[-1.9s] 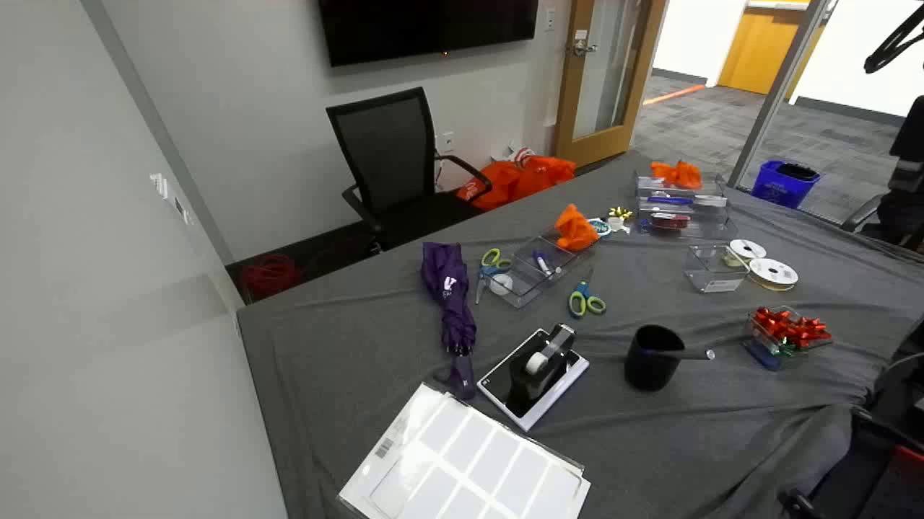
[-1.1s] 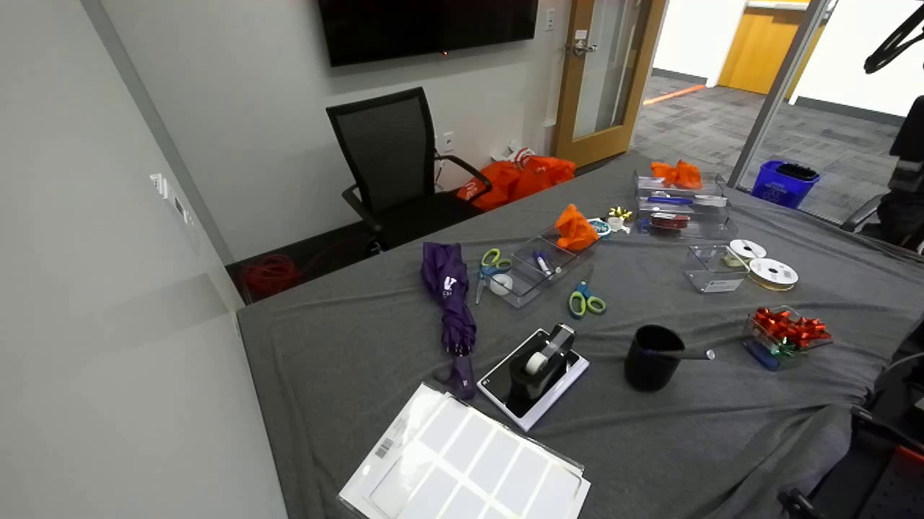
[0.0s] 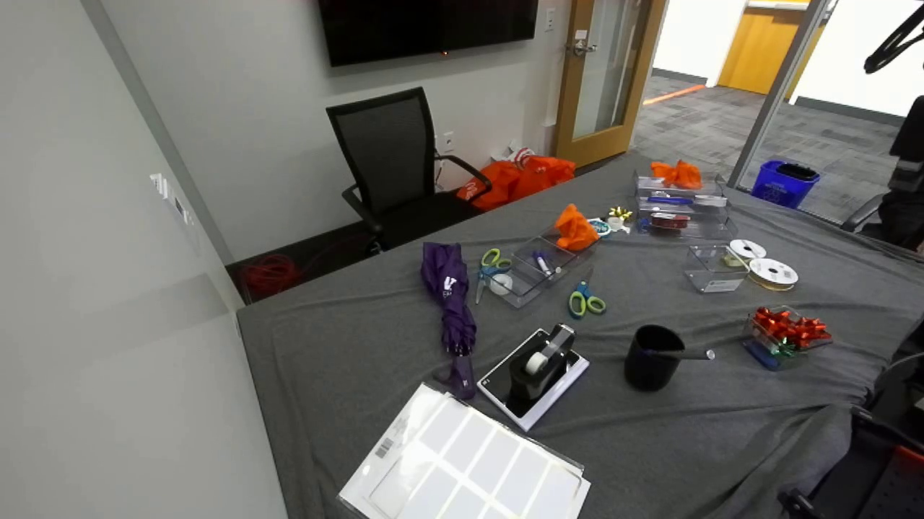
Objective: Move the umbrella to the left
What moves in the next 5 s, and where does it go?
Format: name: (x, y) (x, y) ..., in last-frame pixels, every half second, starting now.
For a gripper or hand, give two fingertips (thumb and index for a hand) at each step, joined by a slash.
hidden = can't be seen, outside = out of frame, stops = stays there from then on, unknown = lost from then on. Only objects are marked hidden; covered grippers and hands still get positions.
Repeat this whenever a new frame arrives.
human hand: outside outside outside outside outside (918, 177)/(912, 189) (913, 174)/(915, 187) (903, 171)/(903, 184) (892, 169)/(885, 182) outside outside
gripper: outside/(902, 184) outside/(902, 184) outside/(902, 184) outside/(902, 184) outside/(901, 184) (914, 165)/(860, 187) (840, 202)/(766, 207) (742, 210)/(672, 193) (671, 208)/(611, 184) (659, 202)/(601, 181) (597, 214)/(543, 187)

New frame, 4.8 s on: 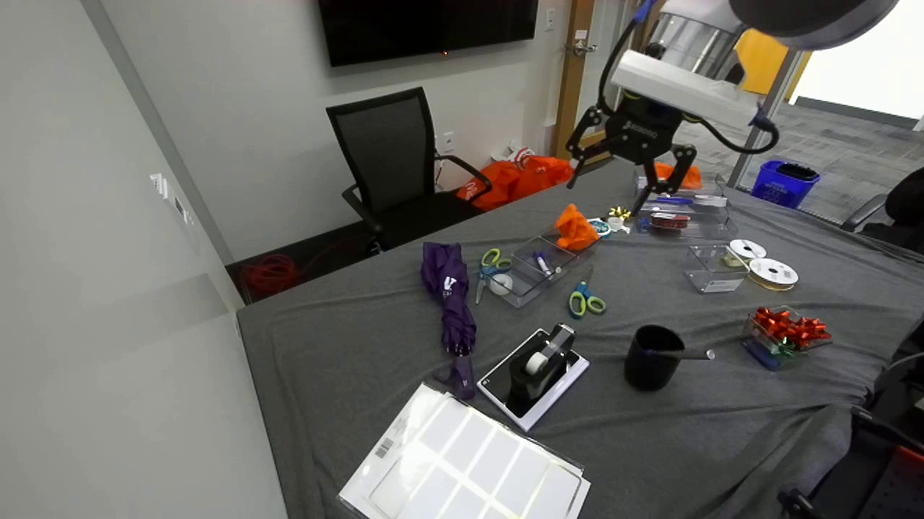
human hand: outside outside (921, 196)/(918, 208) outside (909, 155)/(909, 168) (907, 161)/(904, 174) outside outside outside (902, 198)/(895, 208) (901, 199)/(893, 210)
gripper: (631, 208)/(574, 184) (564, 224)/(513, 201) (530, 240)/(482, 228) (525, 240)/(478, 233) (520, 272)/(475, 273) (504, 297)/(462, 300) (497, 309)/(457, 313) (489, 315)/(450, 323) (482, 318)/(444, 327) (473, 320)/(443, 328) (461, 323)/(446, 326)

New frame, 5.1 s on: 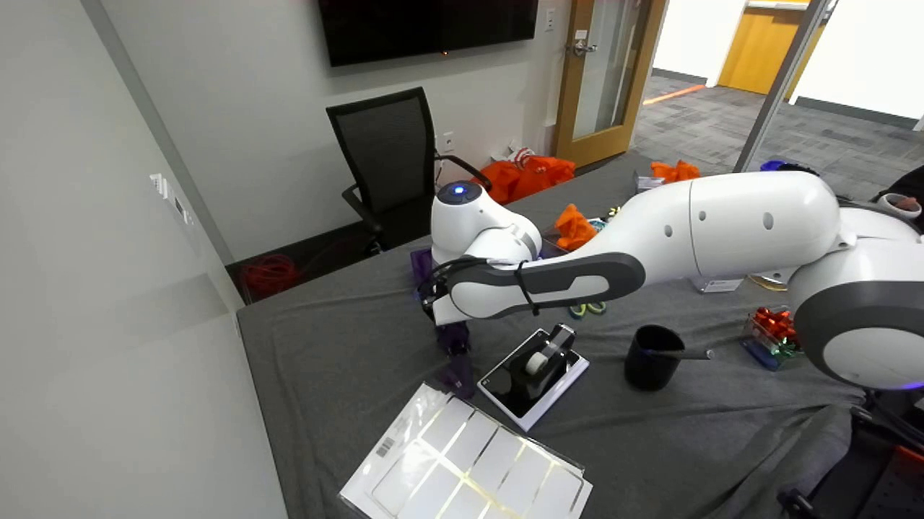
purple folded umbrella: (445, 319) (450, 316) (452, 315) (452, 314) (453, 314) (453, 314) (453, 314) (454, 314) (459, 315) (463, 316) (470, 314)
human hand: (901, 199)/(892, 211) (913, 167)/(910, 179) (913, 165)/(911, 178) (914, 159)/(913, 172) (910, 166)/(907, 179) (899, 177)/(894, 190) (886, 184)/(880, 197) (875, 189)/(868, 202) (867, 192)/(860, 205) (863, 193)/(856, 205) (869, 176)/(863, 189)
gripper: (461, 322)/(447, 326) (466, 320)/(451, 324) (472, 308)/(457, 312) (468, 303)/(451, 305) (474, 280)/(438, 283) (486, 295)/(448, 300) (486, 303)/(449, 308) (481, 310)/(443, 314) (479, 314)/(446, 317) (475, 318)/(460, 320) (477, 319)/(463, 320)

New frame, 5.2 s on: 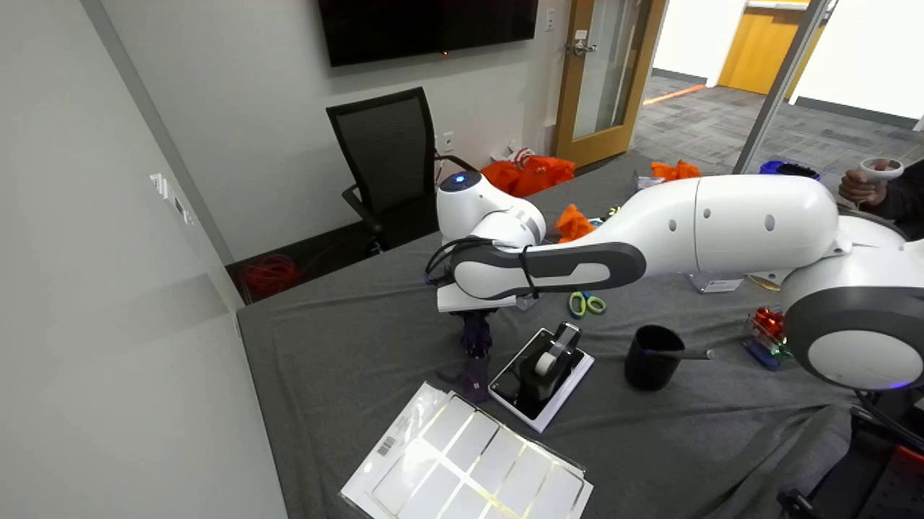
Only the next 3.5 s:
purple folded umbrella: (474, 313) (468, 293) (449, 292) (425, 302) (406, 319) (400, 340) (393, 360) (390, 371)
human hand: (872, 164)/(868, 179) (888, 148)/(888, 163) (915, 145)/(913, 159) outside outside outside outside outside
gripper: (482, 321)/(468, 322) (482, 313)/(467, 315) (467, 312)/(451, 315) (446, 311)/(430, 318) (416, 318)/(401, 326) (405, 343)/(392, 354) (405, 357)/(393, 370) (416, 364)/(396, 389)

